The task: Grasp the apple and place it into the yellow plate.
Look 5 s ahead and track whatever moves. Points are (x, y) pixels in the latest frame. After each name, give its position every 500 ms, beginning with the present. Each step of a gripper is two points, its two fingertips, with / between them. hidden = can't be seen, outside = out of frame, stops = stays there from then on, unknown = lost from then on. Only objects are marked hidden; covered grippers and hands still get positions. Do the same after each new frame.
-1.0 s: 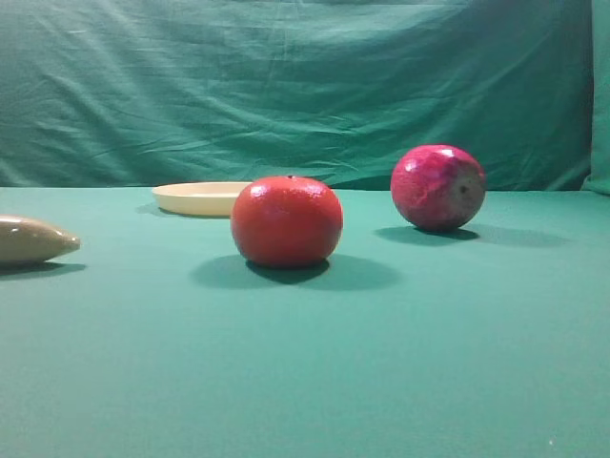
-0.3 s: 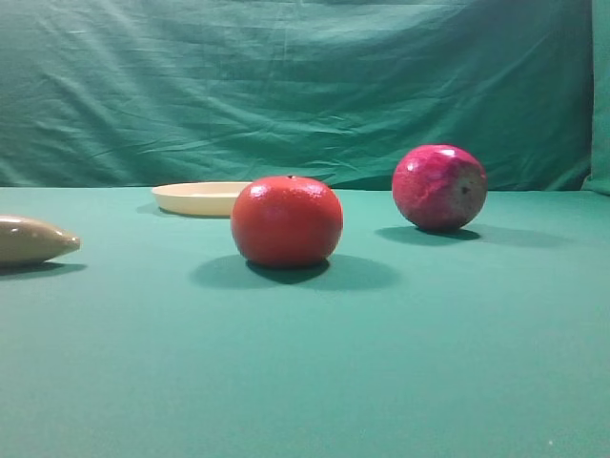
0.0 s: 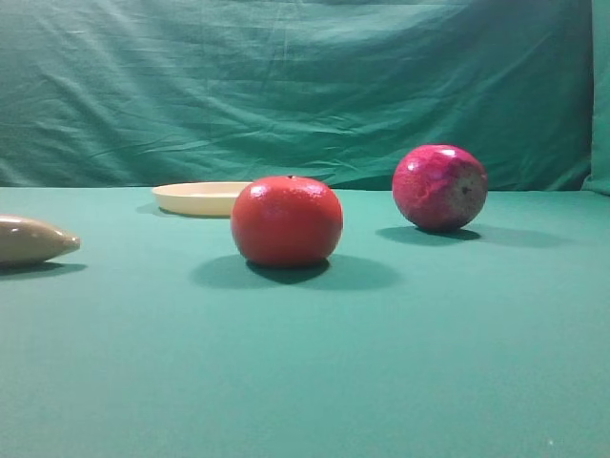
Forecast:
pink-red apple: (440, 188) (440, 188) (440, 188) (440, 188) (440, 188) (440, 188) (440, 188) (440, 186) (404, 122) (299, 88) (260, 145)
black robot gripper: outside outside outside outside outside (471, 69)/(494, 72) (415, 132)/(487, 133) (396, 189)/(478, 177) (363, 131)/(442, 122) (261, 96)/(331, 93) (220, 96)/(291, 97)

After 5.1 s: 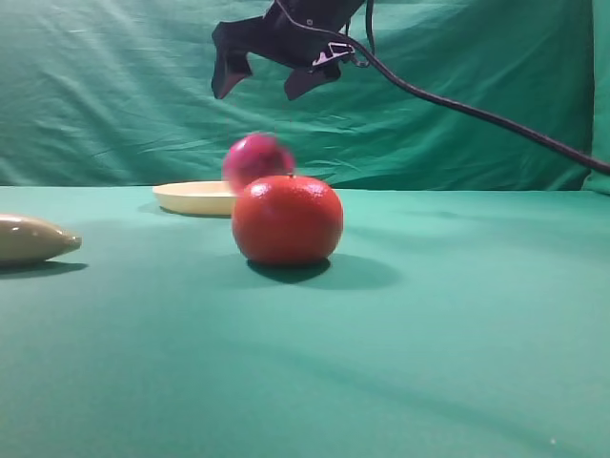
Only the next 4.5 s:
pink-red apple: (258, 166) (221, 166) (247, 169) stops

